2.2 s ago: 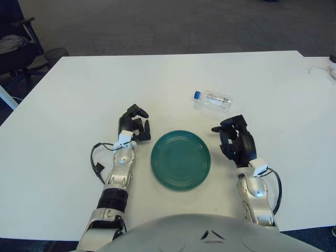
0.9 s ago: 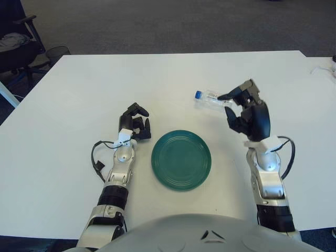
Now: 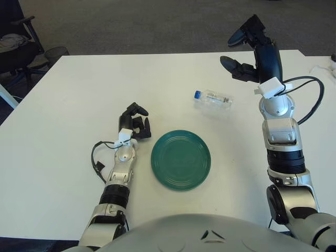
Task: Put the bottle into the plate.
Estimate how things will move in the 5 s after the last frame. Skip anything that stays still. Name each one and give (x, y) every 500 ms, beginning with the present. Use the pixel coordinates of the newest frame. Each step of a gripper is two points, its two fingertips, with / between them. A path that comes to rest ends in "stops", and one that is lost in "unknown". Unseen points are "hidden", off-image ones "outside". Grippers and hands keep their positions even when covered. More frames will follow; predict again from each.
right gripper: (221, 58)/(228, 44) (207, 74)/(210, 55) (206, 85)/(204, 56) (207, 91)/(205, 59) (208, 96)/(207, 63) (206, 103)/(207, 72) (202, 110)/(206, 83) (201, 110)/(205, 84) (203, 112)/(206, 85) (205, 114)/(208, 87) (206, 117)/(207, 90)

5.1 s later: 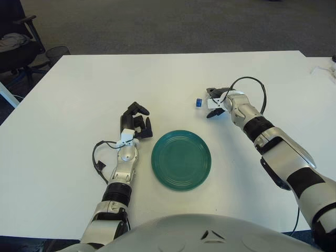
clear plastic bottle with blue cap: (216, 104) (215, 105) (213, 106) (211, 108) (207, 110) (207, 110) (205, 110) (201, 96) (192, 97) (182, 122) (174, 146)
right gripper: (206, 117)/(207, 91) (205, 117)/(206, 93) (204, 118)/(204, 95) (203, 119)/(201, 99) (203, 121)/(197, 103) (202, 122)/(196, 104) (201, 122)/(194, 104) (196, 111)/(189, 90) (184, 115)/(174, 91) (180, 139)/(164, 117) (178, 161)/(159, 142)

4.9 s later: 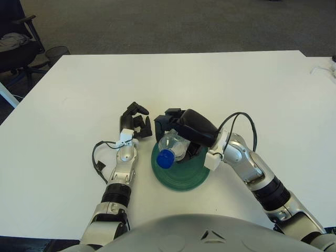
clear plastic bottle with blue cap: (174, 145) (175, 146) (173, 145) (171, 148) (175, 165) (177, 167) (173, 162) (169, 157) stops
right gripper: (177, 161)/(158, 142) (179, 162)/(159, 141) (177, 162)/(158, 136) (176, 160)/(155, 127) (176, 155)/(152, 112) (178, 150)/(156, 103) (191, 123)/(176, 86) (211, 84)/(203, 63) (220, 83)/(213, 73) (226, 92)/(217, 91) (222, 106)/(220, 103)

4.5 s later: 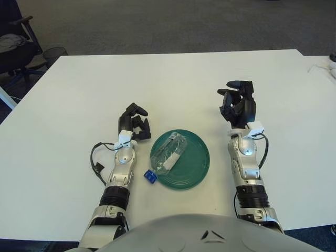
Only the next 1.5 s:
right gripper: (226, 92)/(217, 91) (222, 106)/(220, 103) (219, 117)/(223, 112) (219, 119)/(226, 109)

